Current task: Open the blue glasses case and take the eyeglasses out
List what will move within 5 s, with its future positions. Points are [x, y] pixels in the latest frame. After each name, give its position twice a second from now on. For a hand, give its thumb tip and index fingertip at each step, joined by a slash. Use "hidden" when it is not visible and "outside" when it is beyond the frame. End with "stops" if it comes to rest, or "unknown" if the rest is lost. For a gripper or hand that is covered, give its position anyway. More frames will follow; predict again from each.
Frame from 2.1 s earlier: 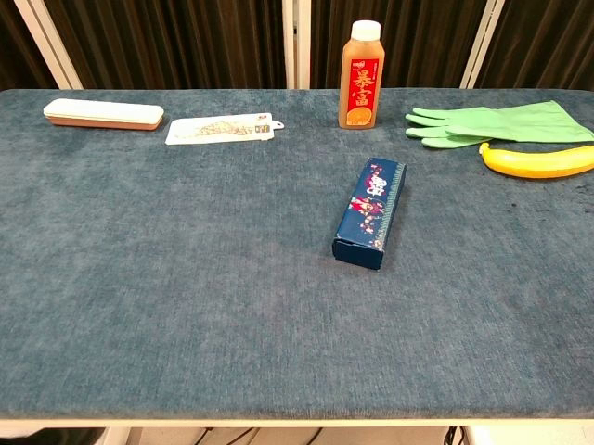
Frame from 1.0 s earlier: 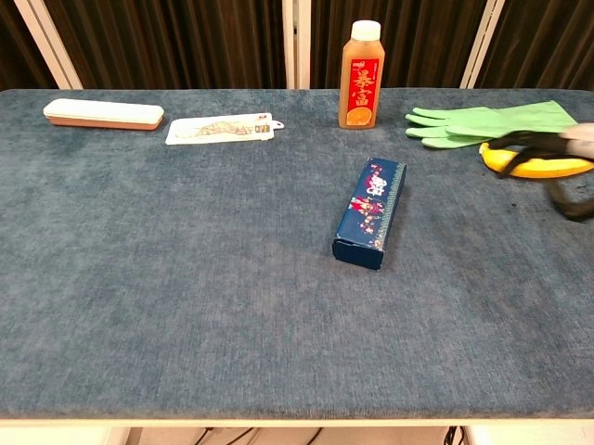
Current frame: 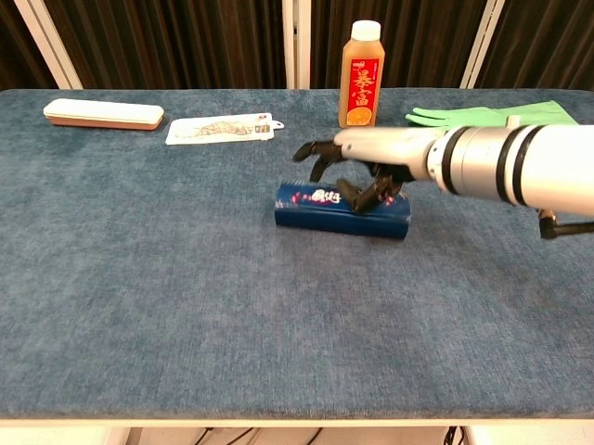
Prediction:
blue glasses case: [343, 210] [343, 212] [343, 212] [343, 212] [343, 212] [356, 216] [376, 221] [375, 222] [373, 226] [373, 226] [384, 225]
right robot hand: [341, 184]/[313, 181] [368, 218]/[338, 170] [355, 223]/[335, 189] [355, 220]/[338, 188] [356, 214]/[341, 187] [366, 205]/[355, 183] [383, 198]/[376, 174] [398, 198]/[386, 163] [436, 216]/[400, 138] [376, 217]/[335, 168] [320, 237]/[297, 231]

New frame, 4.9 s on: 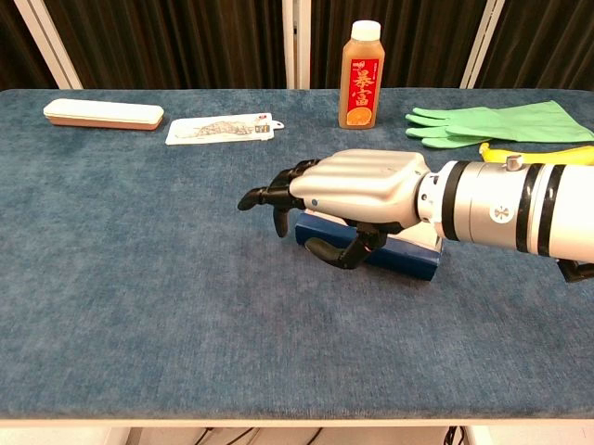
blue glasses case: [373, 226] [427, 220] [455, 217] [440, 221] [384, 229] [351, 221] [351, 221] [351, 221] [351, 221] [358, 217] [359, 190]
wire-rimmed eyeglasses: hidden [421, 222] [435, 219] [419, 218] [360, 210] [333, 197] [332, 197] [332, 197] [332, 196] [335, 194] [329, 168]
right robot hand: [307, 243]/[281, 235] [371, 214]/[359, 212] [425, 213]/[393, 172] [420, 212]/[384, 162] [344, 201]/[321, 160] [332, 184]/[321, 159] [350, 180]/[342, 168] [345, 182]/[336, 169] [341, 181]/[333, 169] [338, 178]/[333, 170] [332, 151]/[329, 144]

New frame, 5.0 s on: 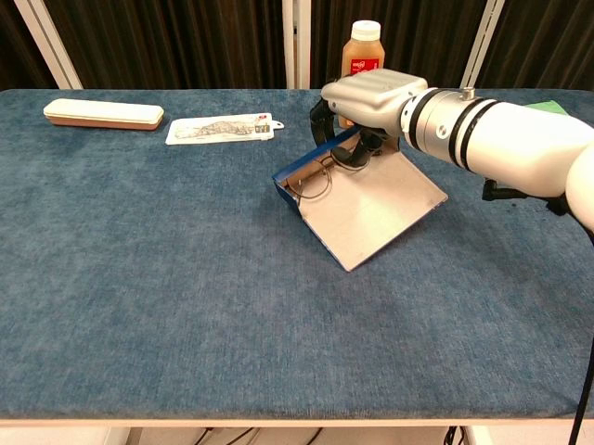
blue glasses case: [359, 190] [356, 184] [361, 175] [367, 180] [363, 184] [364, 200] stops
wire-rimmed eyeglasses: [329, 168] [334, 160] [347, 157] [355, 169] [376, 229] [380, 237] [380, 237] [380, 238] [376, 233] [336, 217] [263, 235]
right robot hand: [332, 151]/[329, 144] [342, 141]/[339, 131] [350, 130]/[348, 119] [355, 140]/[354, 128] [359, 144]/[360, 132] [360, 166]/[348, 121] [379, 212]/[359, 182] [385, 236]/[368, 220] [381, 224]/[375, 223] [342, 206]/[337, 207] [291, 219]/[268, 193]

